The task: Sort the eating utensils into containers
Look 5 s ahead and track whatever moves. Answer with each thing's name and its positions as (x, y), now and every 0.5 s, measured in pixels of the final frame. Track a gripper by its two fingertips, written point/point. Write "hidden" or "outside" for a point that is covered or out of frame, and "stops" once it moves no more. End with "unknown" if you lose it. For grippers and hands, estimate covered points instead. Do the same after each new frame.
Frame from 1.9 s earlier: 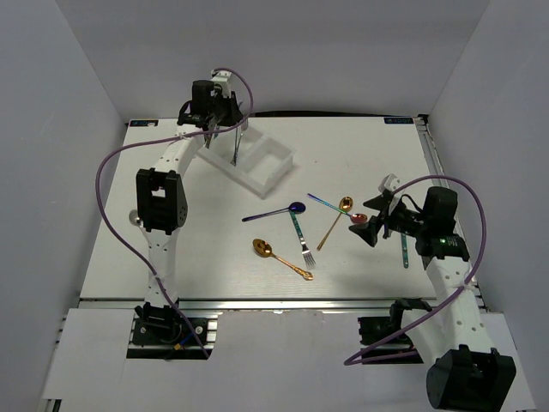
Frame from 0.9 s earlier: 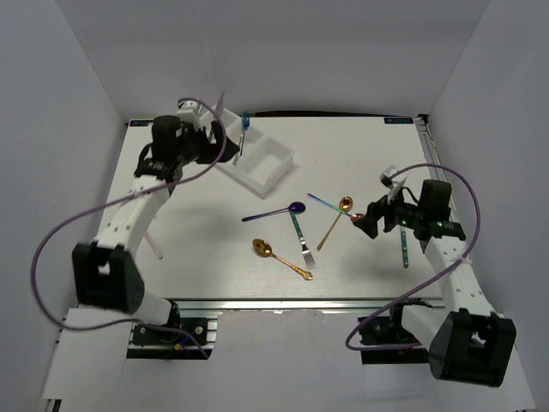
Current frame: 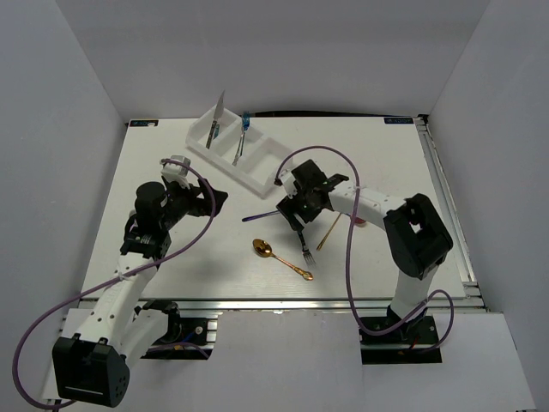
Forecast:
green-handled fork: (302, 239) (302, 239) (306, 237) (311, 218) hidden hidden hidden hidden hidden (282, 240) (249, 150)
robot's left gripper: (202, 188)/(226, 193) (202, 188)/(225, 192) (201, 188)/(225, 192) (211, 188)/(232, 194) (244, 193)/(255, 197) (279, 214)/(287, 218) (292, 238)/(297, 241) (298, 246)/(298, 247) (299, 251)/(299, 251) (296, 244)/(296, 244) (253, 157)/(254, 157)
robot's right gripper: (293, 229)/(308, 213) (295, 238)/(304, 228) (300, 236)/(302, 234) (297, 222)/(298, 219) (317, 213)/(317, 210) (308, 234)/(307, 231) (301, 241)/(300, 238) (301, 242)/(299, 239) (302, 246)/(301, 243) (316, 246)/(306, 218) (338, 214)/(348, 189)

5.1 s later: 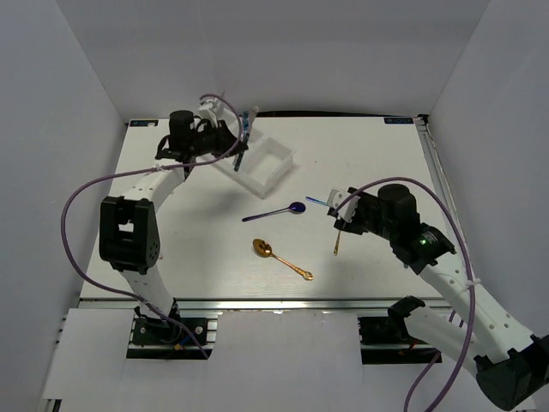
green-handled fork: (245, 139) (239, 122) (238, 124) (237, 138) stops
robot's left gripper: (247, 147)/(248, 147) (240, 126)/(241, 126) (237, 133)/(239, 133) (233, 137)/(243, 136) (214, 137)/(233, 135) (200, 189)/(219, 184) (196, 203)/(216, 193) (166, 215)/(190, 203) (144, 221)/(167, 207) (143, 236)/(164, 221) (145, 232)/(157, 222)
robot's right gripper: (340, 214)/(347, 197) (345, 214)/(345, 214) (345, 214)/(345, 214) (346, 214)/(346, 214) (333, 223)/(340, 205) (347, 218)/(355, 197) (366, 215)/(377, 198) (356, 211)/(369, 195) stops

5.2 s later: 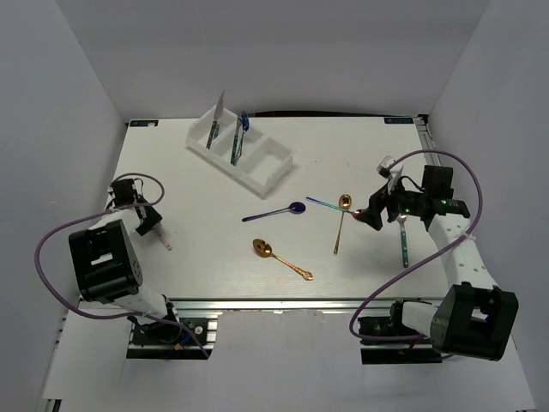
pink-handled spoon: (155, 227) (189, 206) (241, 162) (264, 147) (268, 153) stops
green-handled spoon: (403, 234) (403, 234) (403, 234) (403, 234) (403, 234) (403, 234) (403, 234) (403, 234) (403, 234) (392, 203) (367, 177)
robot's left gripper: (151, 227)/(158, 221) (188, 210)/(190, 209) (237, 166)/(239, 166) (265, 142)/(267, 142) (261, 142)/(279, 144) (239, 143)/(260, 150) (220, 177)/(243, 183) (217, 174)/(241, 182) (216, 173)/(239, 180) (228, 177)/(248, 187) (282, 195)/(291, 199)
robot's right gripper: (356, 215)/(371, 197) (357, 215)/(372, 198) (357, 215)/(372, 198) (357, 217)/(371, 200) (358, 219)/(374, 205) (380, 216)/(404, 209) (386, 233)/(409, 229) (392, 246)/(412, 244) (403, 246)/(406, 246) (394, 227)/(396, 226) (345, 190)/(347, 189)

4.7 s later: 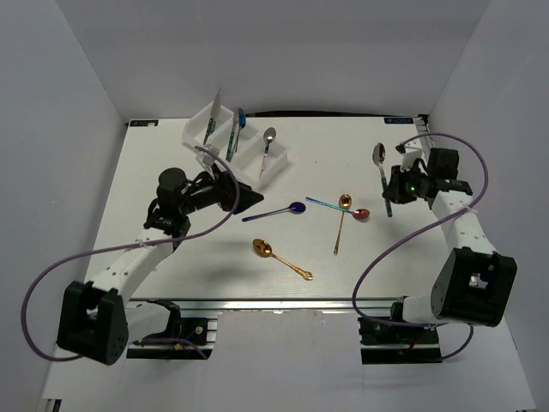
green-handled spoon: (383, 179) (353, 175) (334, 170) (332, 173) (326, 175) (291, 152) (251, 125) (257, 142) (260, 153) stops
robot's left gripper: (252, 188)/(263, 196) (301, 186)/(312, 187) (325, 176)/(336, 177) (333, 174)/(339, 176) (336, 174)/(337, 174) (288, 143)/(289, 143) (254, 124)/(255, 124) (250, 140)/(262, 142) (250, 136)/(266, 138) (211, 176)/(230, 178) (199, 196)/(218, 197)
robot's right gripper: (383, 194)/(385, 194) (336, 185)/(337, 184) (334, 186)/(336, 184) (332, 189)/(334, 188) (326, 196)/(339, 183) (341, 198)/(354, 180) (341, 200)/(353, 181) (341, 200)/(353, 182) (338, 206)/(352, 192) (283, 249)/(287, 226) (271, 266)/(279, 243)

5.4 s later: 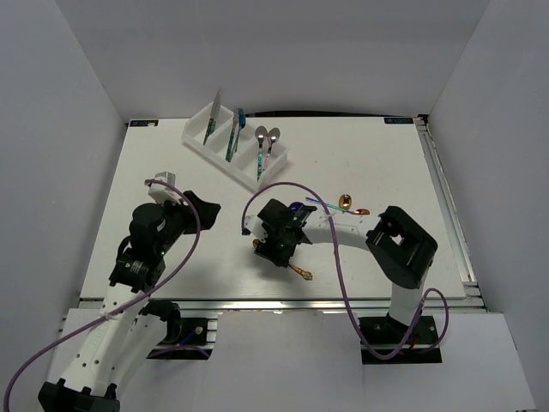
ornate gold spoon: (282, 260) (284, 255) (291, 225) (272, 162) (264, 141) (264, 143) (266, 153) stops
robot's left gripper: (201, 207)/(219, 204) (213, 218)/(223, 211) (232, 217)/(237, 209) (228, 205)/(236, 200) (225, 217)/(235, 213) (223, 221)/(234, 217) (223, 215)/(234, 214) (261, 204)/(281, 210) (277, 192)/(291, 209) (276, 200)/(287, 215) (281, 207)/(285, 213)
robot's right gripper: (277, 265)/(282, 250) (280, 256)/(280, 256) (295, 225)/(295, 225) (265, 155)/(265, 155) (252, 130)/(252, 130) (266, 140)/(266, 140) (260, 140)/(278, 136) (295, 169)/(301, 147) (341, 219)/(346, 193) (346, 219)/(351, 193) (348, 218)/(353, 192)

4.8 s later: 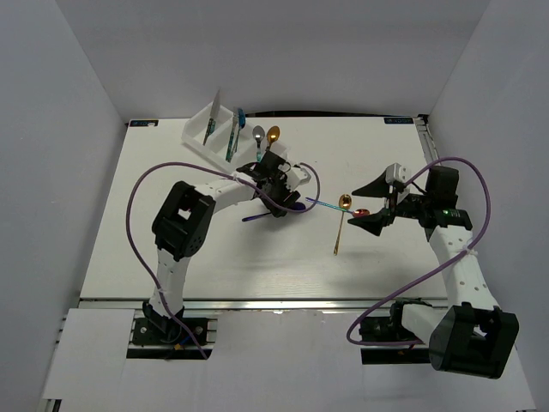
dark purple spoon: (274, 213) (275, 215) (268, 181) (260, 147) (258, 135) (259, 142) (259, 150) stops
robot's left gripper: (276, 202)/(285, 214) (284, 211)/(284, 211) (289, 179)/(289, 179) (255, 119)/(255, 119) (261, 124)/(261, 124) (262, 135)/(264, 135) (252, 142)/(270, 140) (230, 161)/(250, 163) (217, 204)/(238, 212) stops
robot's right gripper: (347, 219)/(352, 192) (349, 219)/(354, 193) (350, 218)/(355, 193) (351, 218)/(356, 193) (351, 218)/(356, 193) (351, 218)/(356, 193) (351, 216)/(359, 193) (330, 220)/(339, 198) (334, 214)/(338, 197) (336, 218)/(340, 204) (336, 215)/(339, 207)

